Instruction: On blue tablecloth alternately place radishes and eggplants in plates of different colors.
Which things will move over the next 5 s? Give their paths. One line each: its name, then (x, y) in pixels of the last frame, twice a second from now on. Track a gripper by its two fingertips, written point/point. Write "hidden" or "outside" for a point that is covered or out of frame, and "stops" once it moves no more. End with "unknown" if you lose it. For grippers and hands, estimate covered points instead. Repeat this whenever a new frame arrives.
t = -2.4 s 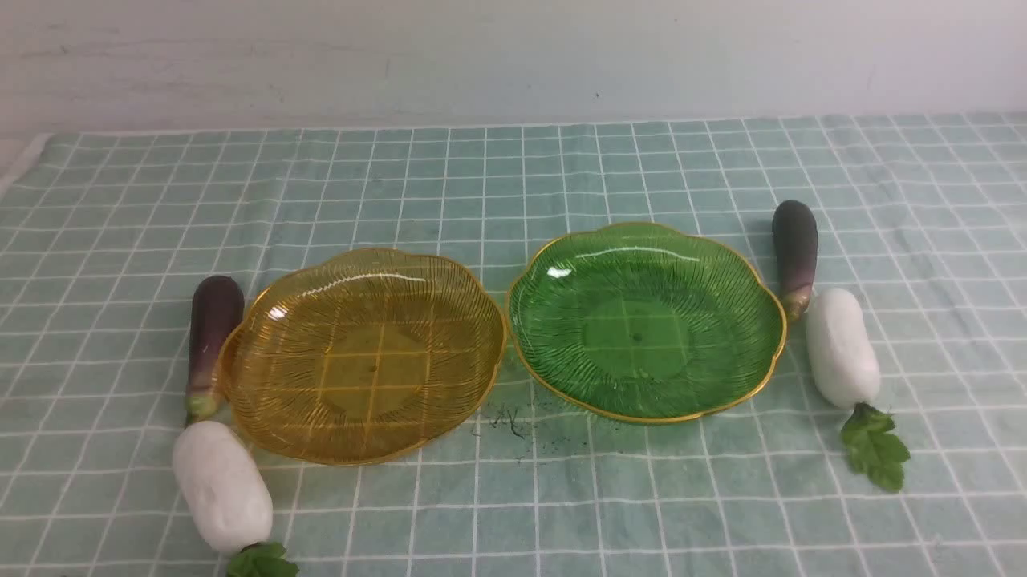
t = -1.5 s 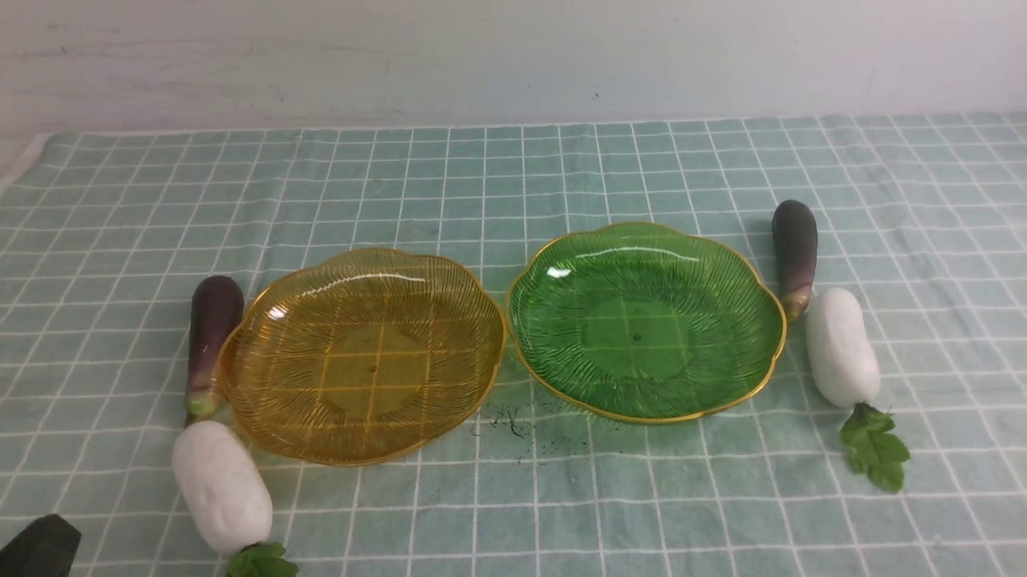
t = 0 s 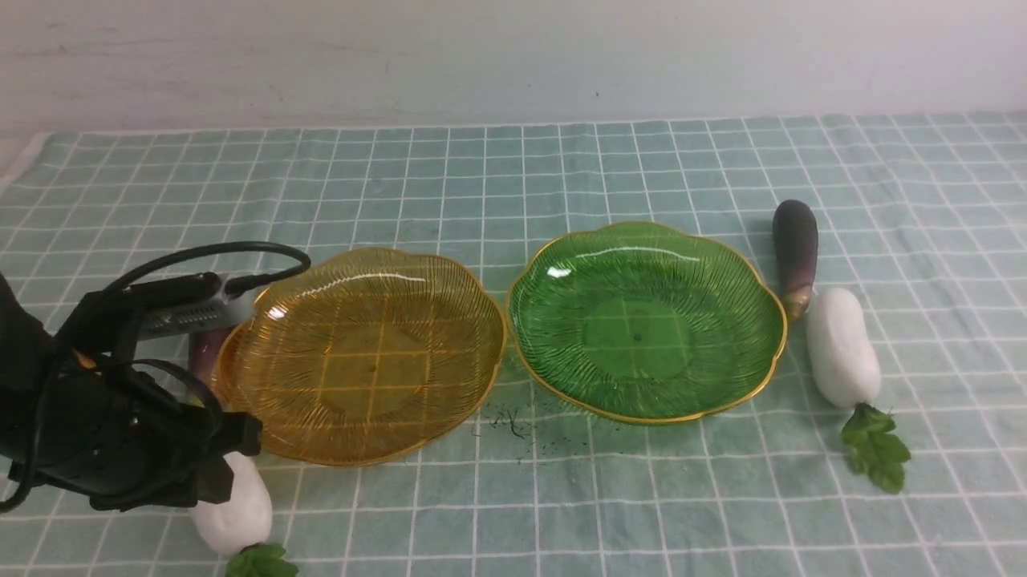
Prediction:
white radish with green leaves: (226, 495) (238, 490) (205, 511) (196, 333) (286, 350) (375, 367) (361, 367) (367, 367) (351, 369) stops
white radish with green leaves: (850, 372) (850, 372) (850, 372) (850, 372) (850, 372) (850, 372) (794, 260) (467, 295) (446, 346) (428, 349) (428, 349)
robot's left gripper: (204, 491)/(224, 488) (200, 507)/(289, 493) (187, 551)/(257, 546) (183, 377)/(255, 382) (299, 350)/(352, 357) (304, 348)/(365, 355) (218, 239)/(218, 239) (213, 297)/(213, 297) (184, 293)/(184, 293) (110, 295)/(110, 295) (156, 296)/(204, 284)
robot's right gripper: outside (1001, 407)/(1001, 407) (1015, 379)/(1015, 379) (996, 314)/(997, 314) (856, 310)/(923, 316) (816, 359)/(876, 363) (834, 254)/(886, 263) (442, 283)/(487, 289) (397, 286)/(455, 295) (625, 130)/(631, 131) (790, 18)/(790, 18)

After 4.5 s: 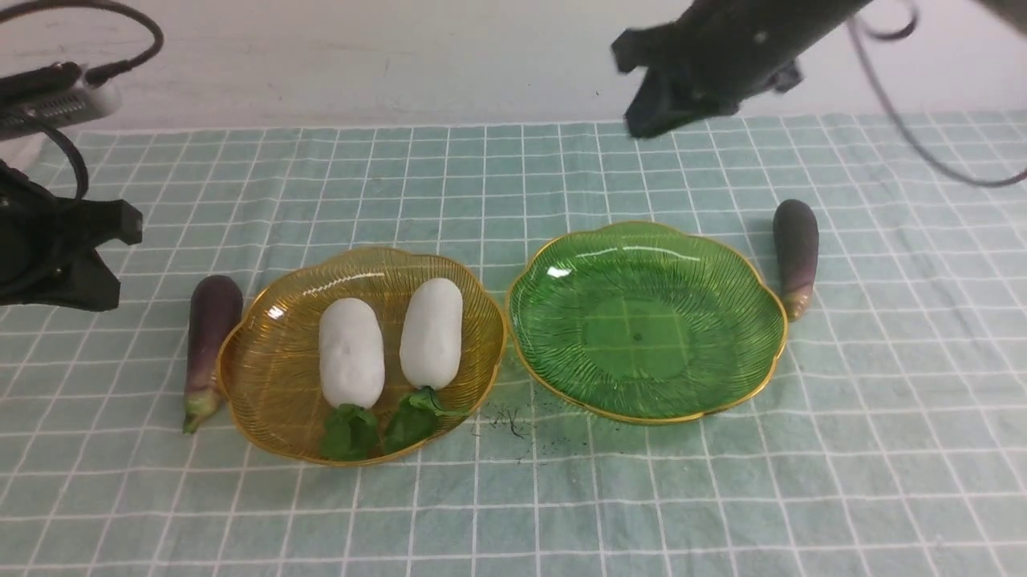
purple eggplant: (210, 345) (210, 345) (201, 331) (243, 260) (568, 229) (615, 324) (679, 333) (671, 332) stops
dark purple eggplant: (796, 255) (796, 255) (796, 255) (796, 255) (796, 255) (796, 255) (858, 216) (746, 139) (647, 236) (607, 324) (610, 324)
robot's left gripper: (110, 295)/(110, 295) (156, 296)/(204, 284) (184, 332)/(231, 318) (219, 134)/(258, 121) (567, 201)/(607, 198) (577, 277)/(641, 277) (489, 191)/(492, 192) outside (184, 221)/(184, 221) (103, 365)/(103, 365) (97, 432)/(97, 432)
robot's right gripper: (625, 130)/(631, 131) (790, 18)/(790, 18) (791, 18)/(791, 18) (964, 0)/(964, 0) (891, 135)/(906, 136) (791, 235)/(850, 243) (845, 248)/(876, 251) (739, 172)/(770, 179) (641, 260)/(673, 267) (624, 275)/(674, 279) outside

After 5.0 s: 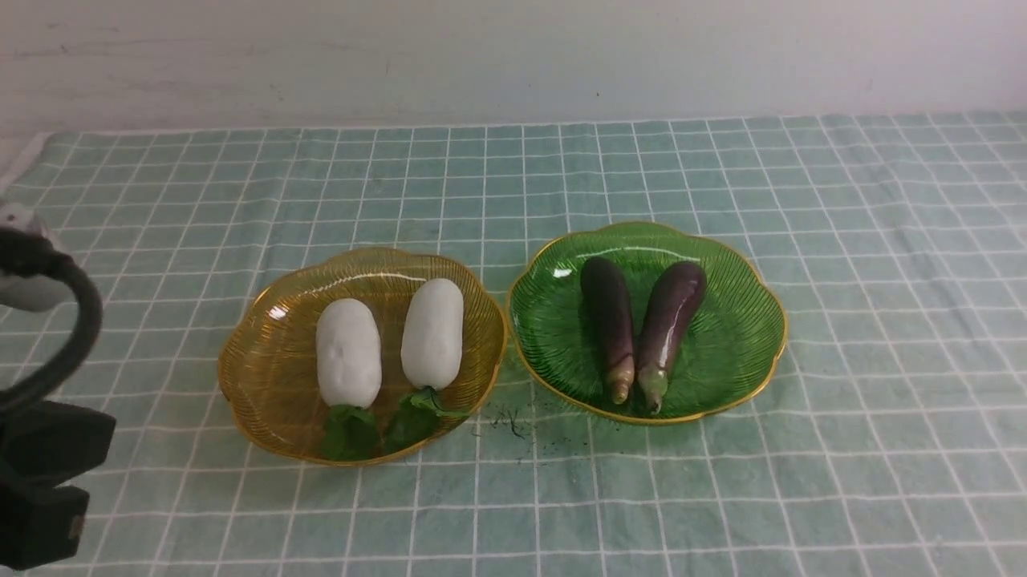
robot's left gripper: (97, 432)/(97, 432) (140, 416)/(140, 416) outside outside outside outside stops

